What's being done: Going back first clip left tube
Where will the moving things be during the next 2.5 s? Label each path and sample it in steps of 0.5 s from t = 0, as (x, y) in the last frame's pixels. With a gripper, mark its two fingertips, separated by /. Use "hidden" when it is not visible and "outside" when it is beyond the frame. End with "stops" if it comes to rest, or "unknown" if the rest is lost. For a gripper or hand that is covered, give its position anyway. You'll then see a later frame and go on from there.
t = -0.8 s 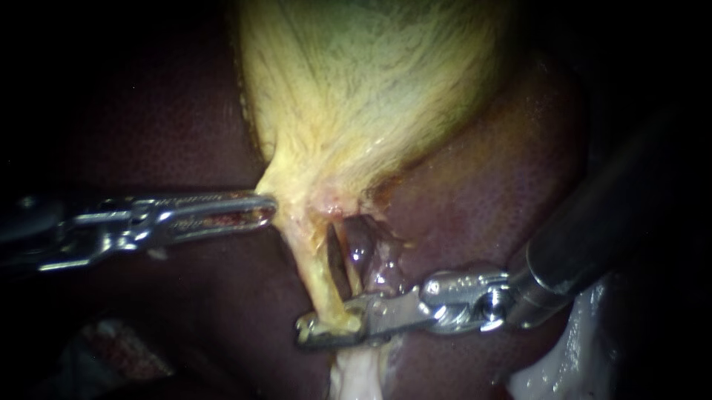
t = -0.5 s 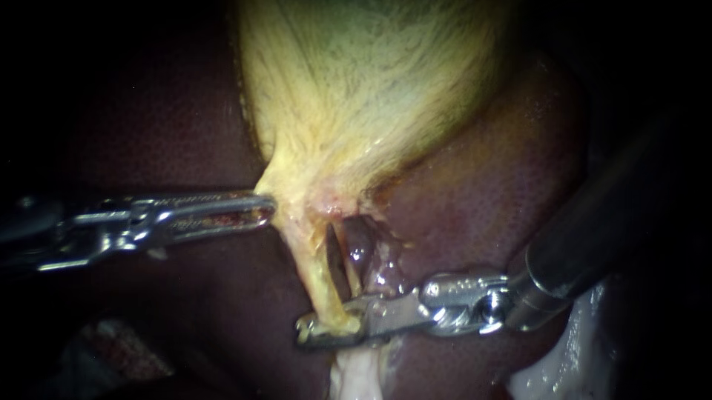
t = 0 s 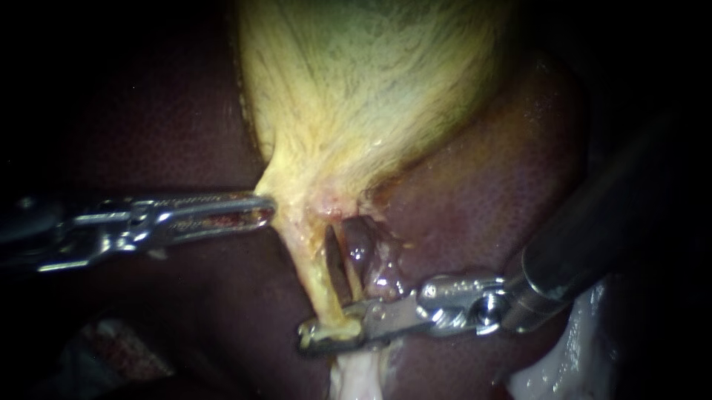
pale surgical clip: (332, 332) (335, 320) (338, 308) stops
right gripper: (303, 327)/(301, 348) (319, 297)/(317, 341) (335, 268)/(333, 334) (366, 257)/(365, 326) (397, 247)/(397, 318) (428, 237)/(429, 310)

